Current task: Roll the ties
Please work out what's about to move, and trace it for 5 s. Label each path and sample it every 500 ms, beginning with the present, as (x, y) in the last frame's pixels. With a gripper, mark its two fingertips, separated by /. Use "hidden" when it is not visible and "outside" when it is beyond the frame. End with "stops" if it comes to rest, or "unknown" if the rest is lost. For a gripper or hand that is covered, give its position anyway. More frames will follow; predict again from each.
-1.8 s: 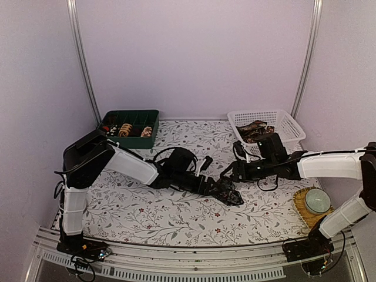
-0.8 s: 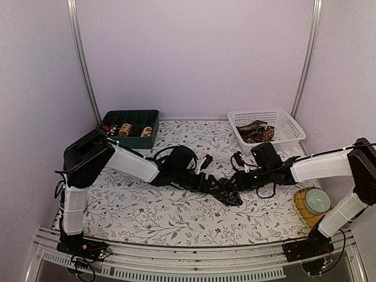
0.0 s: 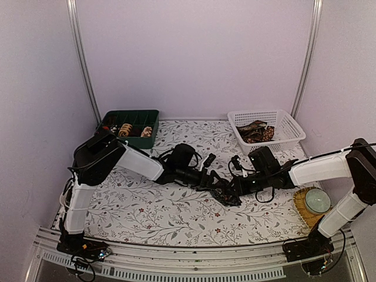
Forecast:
dark floral tie: (226, 193) (226, 193) (226, 193) (226, 193) (211, 174) (176, 132) (153, 110) (153, 113) (154, 116) (153, 115) (150, 116)
robot's left gripper: (215, 188)/(225, 185) (217, 191)/(224, 188) (218, 191)/(225, 188) (221, 191)/(227, 190) (221, 190)/(223, 190) (175, 130)/(178, 129) (132, 101)/(134, 99) (157, 98)/(158, 95) (152, 115)/(153, 113) (150, 115)/(152, 113) (147, 116)/(149, 114)
robot's right gripper: (225, 191)/(231, 190) (226, 192)/(231, 190) (226, 192)/(231, 191) (226, 193)/(232, 191) (225, 192)/(238, 189) (238, 149)/(254, 148) (234, 161)/(250, 161) (230, 167)/(246, 167) (227, 163)/(243, 164) stops

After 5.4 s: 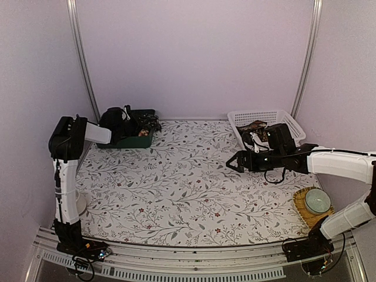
dark floral tie: (150, 122) (173, 127) (196, 131) (219, 136) (209, 141) (199, 147) stops
green compartment box: (126, 129) (144, 139) (161, 149) (179, 159) stops
robot's left gripper: (148, 124)/(150, 121) (170, 132)/(171, 129) (199, 155)/(201, 153) (218, 133)/(220, 130) (200, 140)/(202, 138) (194, 144)/(197, 143) (194, 144)/(197, 143) stops
robot's right gripper: (226, 164)/(243, 165) (227, 166)/(244, 166) (232, 162)/(250, 162) (235, 161)/(253, 161) stops

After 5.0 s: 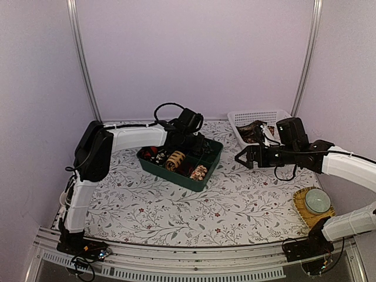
robot's left gripper: (194, 144)/(198, 146) (191, 152)/(195, 154) (189, 150)/(196, 153) (187, 148)/(200, 153) (181, 147)/(199, 155) (181, 138)/(200, 146) (182, 140)/(190, 144) (186, 144)/(194, 147) (188, 145)/(196, 147) (183, 134)/(197, 139) (149, 97)/(171, 100)
robot's right gripper: (235, 158)/(252, 158) (235, 159)/(252, 158) (235, 159)/(252, 158) (235, 157)/(252, 157) (235, 157)/(252, 157) (234, 155)/(251, 155) (234, 155)/(251, 155) (234, 155)/(251, 155) (234, 155)/(251, 155) (234, 156)/(251, 156) (242, 155)/(262, 154)

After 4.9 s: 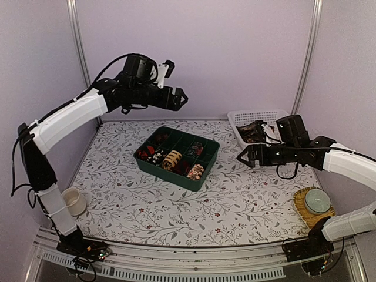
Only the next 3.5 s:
robot's left gripper: (165, 96)/(186, 100) (96, 115)/(118, 114) (72, 137)/(94, 136) (69, 144)/(91, 143) stops
robot's right gripper: (238, 158)/(256, 157) (271, 135)/(292, 139) (293, 129)/(315, 134) (292, 140)/(313, 141) (295, 140)/(316, 142) stops

